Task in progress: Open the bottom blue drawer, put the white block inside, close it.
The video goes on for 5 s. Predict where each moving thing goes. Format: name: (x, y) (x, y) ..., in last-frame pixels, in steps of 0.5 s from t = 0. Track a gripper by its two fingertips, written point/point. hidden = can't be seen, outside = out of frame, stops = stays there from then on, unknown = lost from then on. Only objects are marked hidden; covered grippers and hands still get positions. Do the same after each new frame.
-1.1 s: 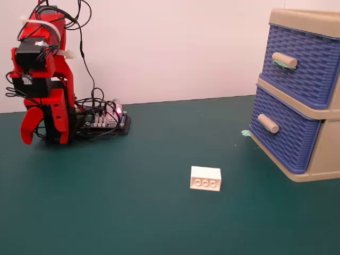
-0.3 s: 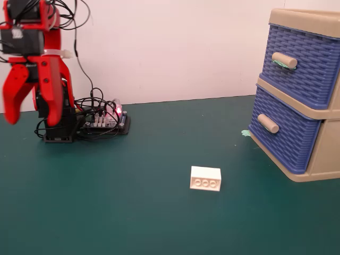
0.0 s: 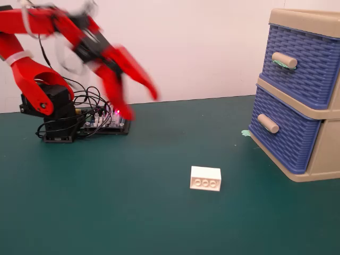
blue drawer with beige handle: (303, 126) (303, 126) (303, 126) (294, 127) (285, 127) (276, 128) (274, 128) stops
red robot gripper: (131, 119)/(156, 99) (219, 132)/(222, 99) (264, 145)/(262, 114) (254, 141)/(255, 115) (245, 138)/(247, 117) (235, 135)/(240, 119) (182, 122)/(200, 106) (128, 108)/(161, 93) (162, 139)/(181, 127) (199, 187)/(210, 172) (209, 191)/(217, 176)

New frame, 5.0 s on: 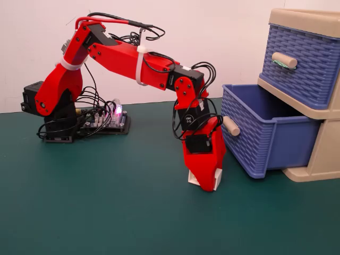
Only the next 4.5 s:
white block: (205, 177) (184, 138) (236, 72) hidden hidden hidden hidden hidden hidden hidden
blue drawer with beige handle: (271, 129) (271, 129) (271, 129) (271, 129) (271, 129) (288, 127) (302, 126) (305, 126) stops
red robot gripper: (209, 191)/(217, 176) (176, 152)/(198, 140) (230, 86)/(250, 67) (221, 71)/(246, 51) (192, 70)/(223, 53) (223, 106)/(249, 89) (245, 129)/(268, 112) (195, 97)/(225, 83) (31, 71)/(81, 78) (28, 131)/(65, 134)

